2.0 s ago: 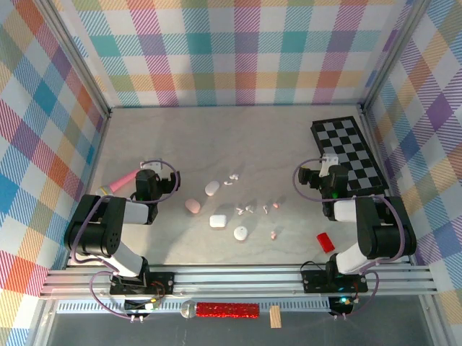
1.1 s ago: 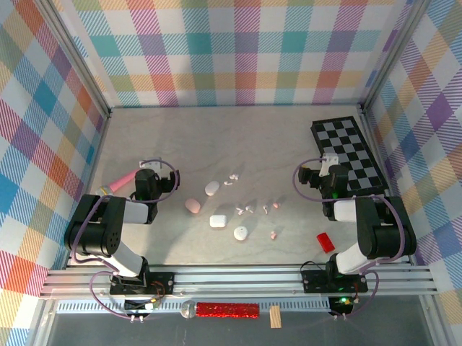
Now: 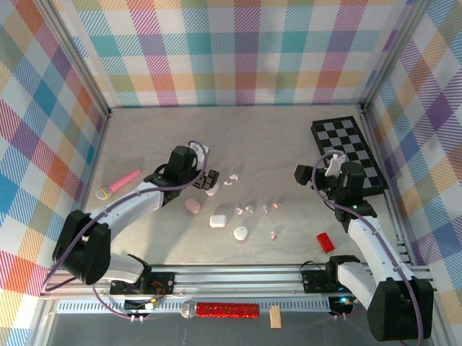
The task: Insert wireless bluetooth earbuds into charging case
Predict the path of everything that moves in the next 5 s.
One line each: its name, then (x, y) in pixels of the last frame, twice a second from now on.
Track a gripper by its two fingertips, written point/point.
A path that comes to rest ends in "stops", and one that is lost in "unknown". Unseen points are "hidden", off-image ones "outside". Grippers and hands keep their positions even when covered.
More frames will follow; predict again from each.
white oval charging case: (212, 188) hidden hidden hidden hidden hidden (239, 182) (241, 176) (244, 168) (247, 159) (247, 158)
robot's left gripper: (191, 160)/(214, 172) (199, 182)/(217, 194) (209, 186)/(218, 193) (211, 189)/(217, 194) (216, 177)/(222, 184) (235, 182)/(239, 190) (240, 185)/(243, 194) (240, 179)/(246, 195) (235, 163)/(248, 185) (241, 155)/(249, 175) (242, 154)/(249, 171)
robot's right gripper: (302, 165)/(324, 167) (269, 188)/(287, 188) (269, 189)/(287, 190) (271, 190)/(289, 192) (262, 184)/(276, 191) (247, 179)/(255, 185) (245, 182)/(248, 185) (245, 183)/(247, 185) (251, 161)/(251, 163) (254, 153)/(253, 156) (255, 151)/(254, 154)

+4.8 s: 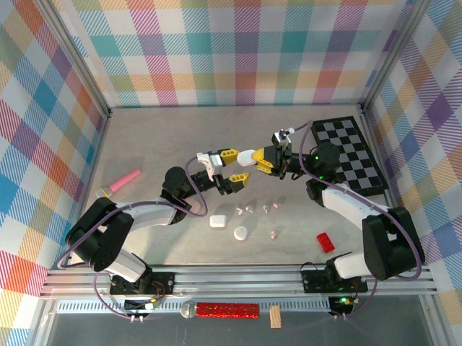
white oval charging case: (247, 158) (247, 158) (247, 158) (248, 159) (249, 165) (250, 171) stops
robot's left gripper: (242, 154)/(250, 172) (244, 152)/(251, 168) (246, 153)/(251, 166) (248, 157)/(252, 167) (247, 164)/(250, 173) (249, 169)/(251, 179) stops
robot's right gripper: (255, 151)/(254, 154) (255, 151)/(254, 154) (255, 151)/(254, 154) (256, 153)/(254, 158) (259, 160)/(268, 162) (254, 177)/(271, 162) (256, 171)/(274, 156) (254, 170)/(272, 154) (251, 173)/(269, 156) (252, 166)/(271, 149) (252, 173)/(269, 155)

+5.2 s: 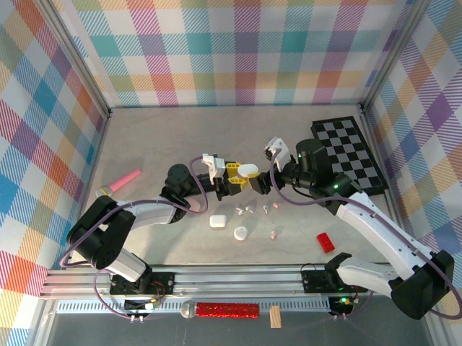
white oval charging case: (248, 172) (247, 169) (246, 168) (245, 168) (238, 164) (229, 163) stops
robot's left gripper: (247, 170)/(249, 179) (246, 168)/(249, 177) (247, 170)/(249, 179) (246, 170)/(248, 180) (236, 165)/(239, 174) (228, 164)/(231, 173) stops
robot's right gripper: (253, 172)/(271, 153) (252, 167)/(270, 150) (252, 159)/(272, 143) (253, 156)/(274, 141) (281, 153)/(304, 152) (262, 171)/(272, 175) (241, 174)/(247, 177) (238, 174)/(242, 176) (239, 173)/(241, 174) (263, 182)/(266, 184) (261, 184)/(267, 188)

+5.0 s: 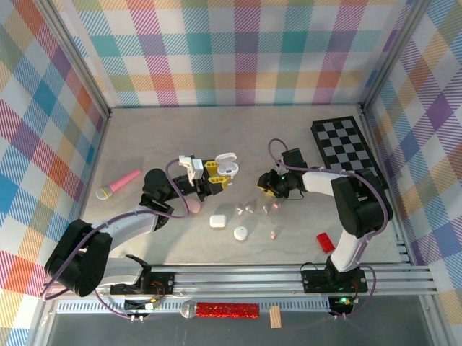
white oval charging case: (227, 164) (219, 160) (220, 160) (220, 159) (213, 152) (196, 136) (192, 132) (192, 132) (193, 133) (213, 141) (232, 149)
robot's left gripper: (226, 165)/(229, 175) (219, 161)/(223, 171) (220, 162)/(223, 171) (220, 161)/(224, 170) (215, 156)/(219, 164) (194, 135)/(200, 143) (192, 134)/(198, 141) (192, 134)/(199, 142) (193, 135)/(199, 142) (212, 143)/(217, 152) (234, 151)/(238, 159)
robot's right gripper: (261, 184)/(267, 188) (250, 178)/(258, 181) (257, 173)/(267, 177) (256, 179)/(265, 182) (262, 180)/(273, 183) (257, 178)/(269, 174) (261, 187)/(269, 182) (261, 186)/(266, 182) (264, 186)/(268, 184) (265, 175)/(269, 174) (264, 159)/(268, 160)

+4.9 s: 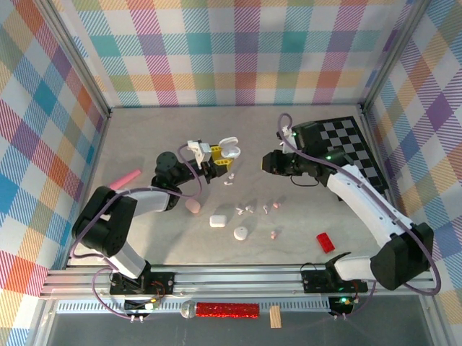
white oval charging case: (230, 148) (239, 152) (245, 155) (242, 153) (235, 148) (227, 143) (223, 141) (221, 142) stops
small white earbud: hidden hidden (250, 159) (247, 157) (239, 152) (232, 146) (228, 145) (226, 146) stops
robot's left gripper: (230, 150)/(234, 159) (244, 155)/(246, 164) (246, 157)/(248, 166) (246, 158)/(248, 167) (246, 158)/(248, 167) (233, 148)/(235, 157) (221, 144)/(225, 153) (220, 145)/(223, 154) stops
robot's right gripper: (266, 162)/(269, 162) (257, 157)/(260, 157) (253, 152)/(256, 152) (253, 150)/(256, 150) (252, 150)/(258, 150) (263, 152)/(272, 152) (251, 165)/(259, 168) (232, 168)/(238, 169) (233, 170)/(236, 171) (237, 174)/(240, 175) (235, 176)/(239, 177)

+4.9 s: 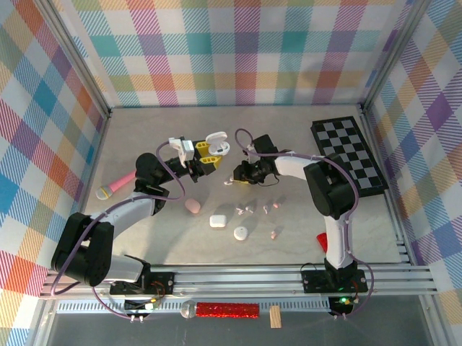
small white earbud: (232, 179) (231, 179) (239, 181) hidden hidden hidden (275, 193) stops
robot's right gripper: (236, 177)/(240, 178) (231, 177)/(235, 178) (237, 178)/(238, 179) (279, 186)/(281, 186) (285, 192)/(288, 192) (276, 193)/(282, 192) (281, 186)/(289, 189) (277, 186)/(283, 190) (277, 188)/(283, 192) (277, 189)/(279, 191) (276, 189)/(278, 190)

